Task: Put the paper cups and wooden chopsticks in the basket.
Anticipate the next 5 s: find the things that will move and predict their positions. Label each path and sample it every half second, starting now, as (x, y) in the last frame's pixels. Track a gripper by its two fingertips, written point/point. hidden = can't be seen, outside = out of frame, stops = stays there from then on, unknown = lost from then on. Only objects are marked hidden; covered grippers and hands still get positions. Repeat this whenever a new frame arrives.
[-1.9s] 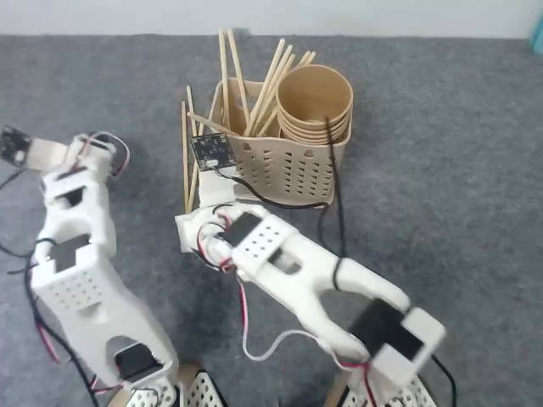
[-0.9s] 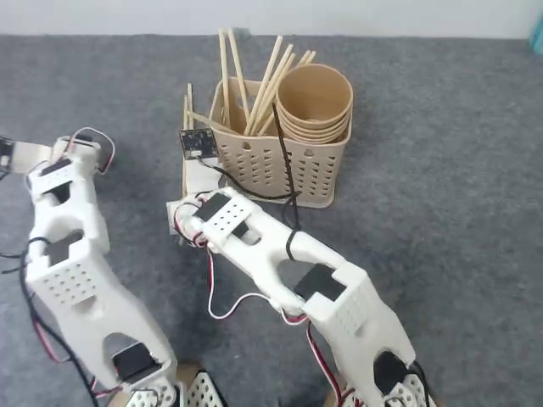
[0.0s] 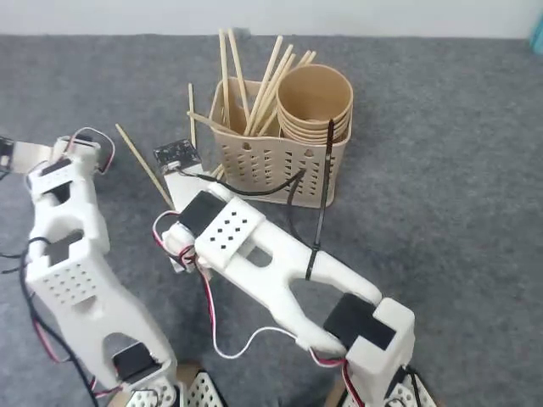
wooden chopstick: (192, 212) (202, 242) (202, 242) (203, 240) (203, 237) (204, 242) (204, 253) (202, 254) (199, 199) (223, 157) (247, 114)
wooden chopstick: (188, 214) (196, 247) (196, 247) (195, 246) (193, 245) (195, 242) (199, 236) stops
right gripper: (188, 235)/(202, 230) (187, 238)/(203, 231) (188, 237)/(204, 231) (190, 237)/(204, 232) (191, 237)/(204, 232) (192, 237)/(203, 233) (193, 237)/(200, 233) (192, 239)/(199, 236) (197, 208)/(204, 205) (217, 165)/(227, 163) (238, 122)/(250, 120)

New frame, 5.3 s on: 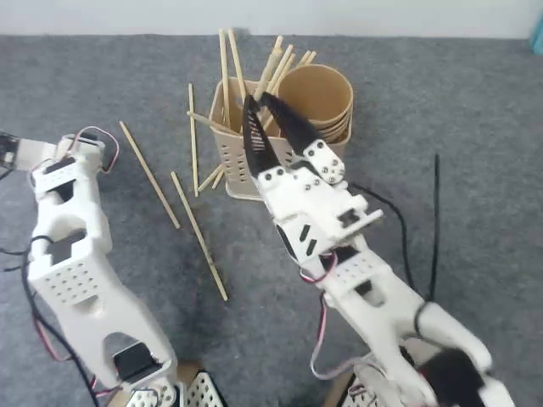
wooden chopstick: (261, 88) (253, 100) (256, 111) (253, 125) stops
wooden chopstick: (149, 175) (149, 175) (149, 175) (149, 175) (149, 175) (148, 175) (154, 173) (155, 174) (134, 181) (84, 140) (78, 84)
left gripper: (90, 167)/(100, 149) (90, 167)/(100, 149) (93, 167)/(104, 149) (112, 166)/(127, 150) (126, 162)/(143, 148) (128, 153)/(137, 146) (124, 147)/(129, 142) (123, 147)/(128, 142) (99, 157)/(103, 152) (59, 122)/(63, 117) (37, 58)/(44, 54)
right gripper: (250, 97)/(264, 95) (241, 89)/(253, 85) (248, 87)/(259, 82) (282, 111)/(293, 103) (318, 162)/(326, 154) (317, 169)/(325, 162) (314, 168)/(322, 161) (218, 247)/(225, 235) (177, 252)/(184, 243) (177, 234)/(185, 226) (179, 226)/(190, 218)

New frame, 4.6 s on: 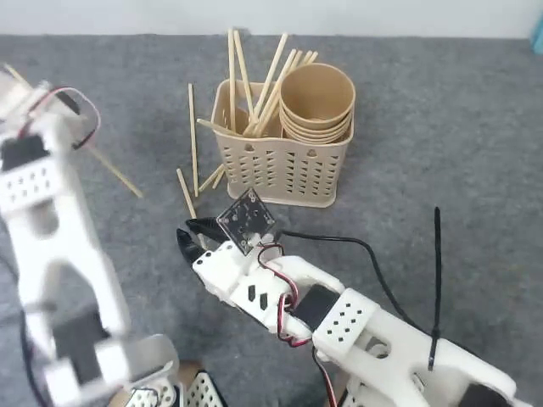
wooden chopstick: (73, 130) (79, 73) (128, 47) (223, 65) (244, 81) stops
wooden chopstick: (200, 234) (200, 235) (199, 235) (199, 235) (199, 235) (199, 235) (199, 235) (200, 234) (204, 239) (203, 251) (195, 223)
left gripper: (50, 113)/(55, 108) (34, 44)/(41, 40) (74, 2)/(84, 0) (173, 0)/(188, 0) (161, 0)/(206, 0) (82, 90)/(109, 80) (67, 143)/(84, 130) (78, 154)/(94, 142) stops
right gripper: (178, 230)/(187, 222) (180, 225)/(190, 217) (181, 222)/(193, 215) (181, 222)/(193, 215) (181, 222)/(193, 215) (187, 226)/(201, 219) (190, 228)/(206, 222) (192, 228)/(206, 223) (195, 228)/(204, 224) (190, 238)/(197, 234) (186, 215)/(193, 210)

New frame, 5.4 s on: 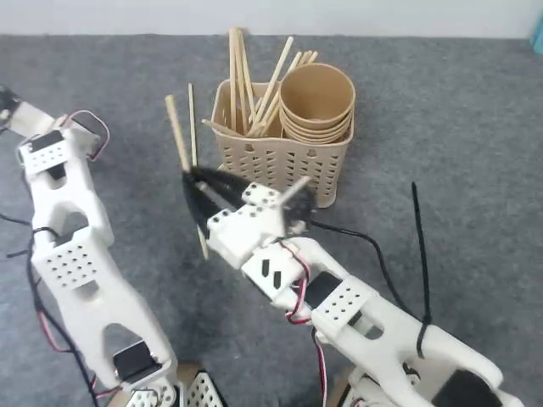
wooden chopstick: (254, 131) (254, 131) (254, 125) (254, 125) (257, 122) (258, 119) (257, 128) stops
wooden chopstick: (187, 177) (228, 145) (229, 130) (224, 99) (238, 77) (251, 199) (284, 256) (291, 263) stops
left gripper: (78, 154)/(94, 142) (81, 153)/(98, 140) (83, 151)/(100, 139) (85, 150)/(102, 138) (86, 150)/(103, 137) (86, 150)/(103, 137) (86, 150)/(103, 137) (90, 150)/(107, 137) (95, 149)/(113, 136) (101, 149)/(118, 136) (96, 150)/(114, 137)
right gripper: (184, 174)/(193, 169) (222, 136)/(232, 131) (218, 118)/(227, 111) (214, 93)/(223, 88) (234, 80)/(243, 75) (240, 87)/(255, 78) (201, 170)/(218, 150) (204, 220)/(215, 198) (220, 257)/(222, 236) (235, 294)/(230, 273) (237, 293)/(233, 276)

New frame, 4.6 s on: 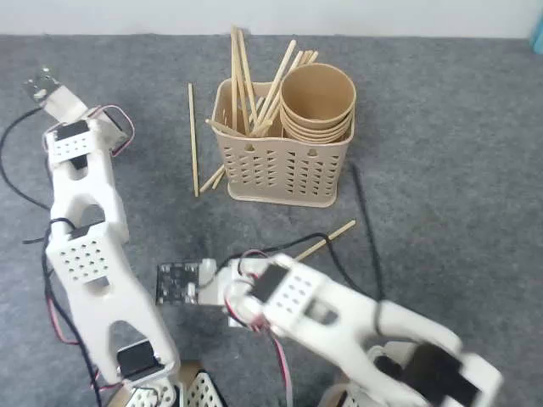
wooden chopstick: (291, 263) (294, 261) (296, 258) (299, 256) (304, 137) (310, 19) (267, 44) (254, 85) (252, 84) stops
left gripper: (102, 148)/(120, 136) (95, 150)/(113, 137) (88, 151)/(105, 139) (81, 153)/(98, 140) (83, 152)/(100, 139) (85, 151)/(102, 138) (85, 151)/(102, 138) (87, 150)/(103, 137) (118, 141)/(136, 130) (150, 133)/(169, 123) (176, 126)/(196, 117)
right gripper: (238, 301)/(232, 281) (237, 291)/(233, 275) (236, 281)/(235, 269) (234, 270)/(237, 263) (277, 139)/(285, 132) (321, 7)/(333, 2) (280, 0)/(293, 0) (278, 0)/(311, 0) (293, 1)/(325, 2) (307, 2)/(339, 3) (318, 4)/(350, 5)

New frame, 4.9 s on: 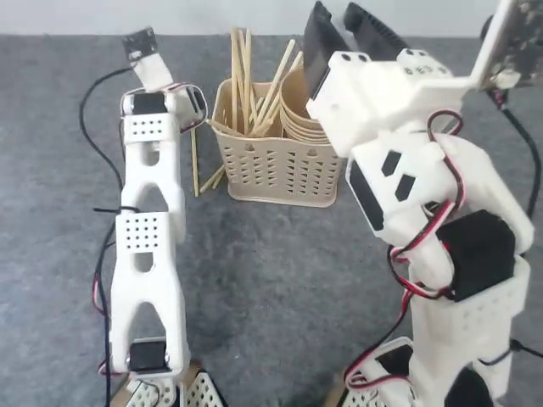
wooden chopstick: (193, 140) (193, 140) (194, 145) (196, 153) (180, 154) stops
left gripper: (175, 125)/(195, 117) (183, 127)/(201, 119) (184, 125)/(198, 119) (181, 121)/(189, 117) (141, 97)/(155, 90) (129, 70)/(153, 56) (140, 114)/(162, 101) (142, 124)/(162, 112) (141, 122)/(159, 111) (141, 120)/(157, 111) (145, 125)/(171, 112)
right gripper: (318, 3)/(350, 4) (318, 7)/(350, 9) (322, 10)/(353, 12) (327, 12)/(359, 14) (328, 12)/(360, 14) (338, 19)/(368, 21) (340, 20)/(370, 23) stops

